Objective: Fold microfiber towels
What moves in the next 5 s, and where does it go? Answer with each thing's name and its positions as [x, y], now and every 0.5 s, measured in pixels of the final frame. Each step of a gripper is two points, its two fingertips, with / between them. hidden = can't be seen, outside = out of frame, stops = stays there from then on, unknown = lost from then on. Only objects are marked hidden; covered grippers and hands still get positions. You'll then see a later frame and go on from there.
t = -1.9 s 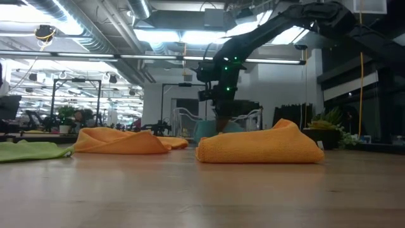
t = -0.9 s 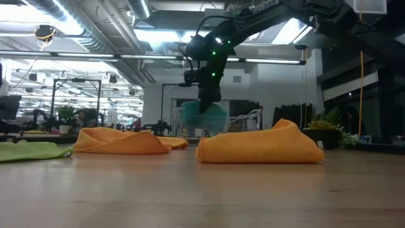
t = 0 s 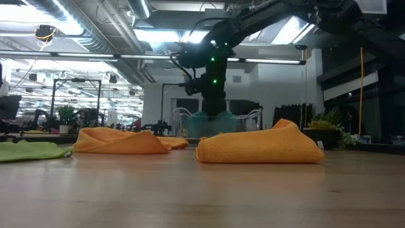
teal folded towel: [214, 124] [208, 127] [208, 130] [208, 134] [208, 134] [208, 134] [207, 134] [207, 136] stops
robot's right gripper: [210, 120]/[210, 120] [205, 122]/[205, 121] [205, 124]/[206, 120] [213, 121]/[212, 113] [216, 111]/[217, 110] [210, 117]/[210, 117] [207, 122]/[208, 122] [203, 127]/[203, 127] [204, 125]/[204, 125] [201, 128]/[201, 128] [203, 140]/[203, 140]

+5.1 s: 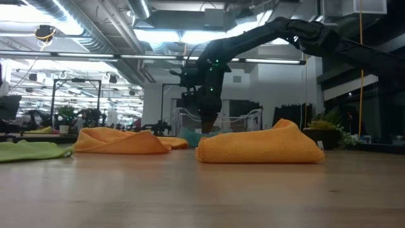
robot's left gripper: outside outside outside outside outside outside [178, 11]/[182, 8] [183, 19]/[193, 12] [189, 31]/[199, 26] [224, 46]/[237, 36] [223, 95]/[240, 91]
robot's right gripper: [203, 137]/[203, 137] [214, 128]/[214, 129] [223, 140]/[223, 140] [227, 119]/[227, 119] [239, 59]/[240, 60] [277, 4]/[277, 5] [283, 51]/[283, 52] [277, 106]/[280, 112] [259, 92]/[263, 109] [262, 94]/[265, 111] [305, 69]/[284, 90]

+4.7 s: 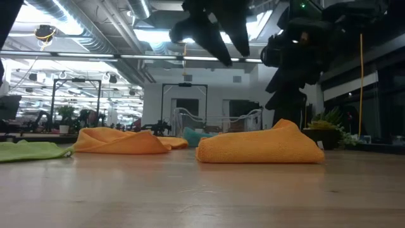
orange folded towel: [260, 146] [260, 146] [260, 146] [255, 146] [249, 146] [243, 134] [237, 119] [230, 104] [227, 68] [226, 69] [229, 77]
robot's left gripper: [231, 65]/[246, 57] [216, 109]/[234, 107] [192, 41]/[205, 33] [180, 29]/[193, 22] [162, 5]/outside outside outside outside outside outside outside
robot's right gripper: [268, 92]/[266, 109] [318, 81]/[290, 95] [317, 119]/[287, 113] [268, 180]/[252, 162] [253, 181]/[249, 173] [243, 174]/[243, 171] [238, 158]/[239, 157] [226, 86]/[227, 87] [226, 55]/[226, 56] [225, 57]/[226, 58] [227, 69]/[227, 70]

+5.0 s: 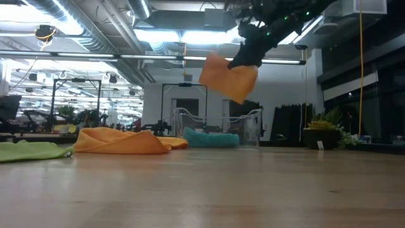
orange folded towel: [229, 77] [222, 102] [218, 118] [215, 120] [218, 128] stops
robot's left gripper: outside outside outside outside outside outside outside outside outside [21, 17]/[42, 17] [0, 77]/[28, 83]
robot's right gripper: [227, 69]/[227, 70] [221, 94]/[221, 94] [217, 108]/[217, 108] [212, 114]/[212, 112] [212, 114]/[212, 110] [201, 65]/[207, 72] [203, 61]/[209, 73] [219, 52]/[220, 68] [293, 39]/[276, 61] outside/[374, 64] outside

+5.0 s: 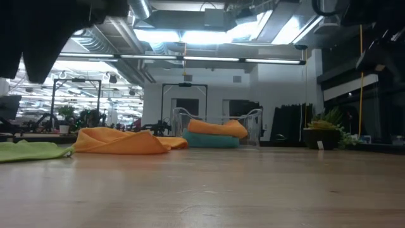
green towel: [27, 151] [27, 151] [27, 151] [27, 151] [27, 151] [27, 151] [27, 153] [25, 159] stops
robot's left gripper: [0, 77]/[28, 83] outside outside outside outside outside outside outside/[23, 193] outside/[12, 199] outside/[3, 200] outside/[25, 179]

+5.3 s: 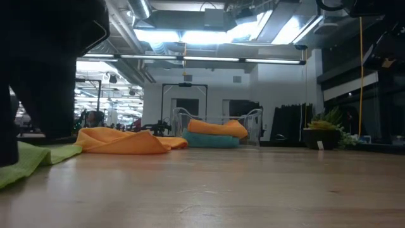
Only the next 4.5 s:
green towel: [24, 160] [24, 160] [24, 160] [27, 158] [29, 156] [29, 156] [28, 158] [27, 160] [31, 164] [70, 163]
robot's left gripper: outside/[53, 140] outside outside outside outside outside outside/[15, 78] outside outside [51, 173]/[65, 163]

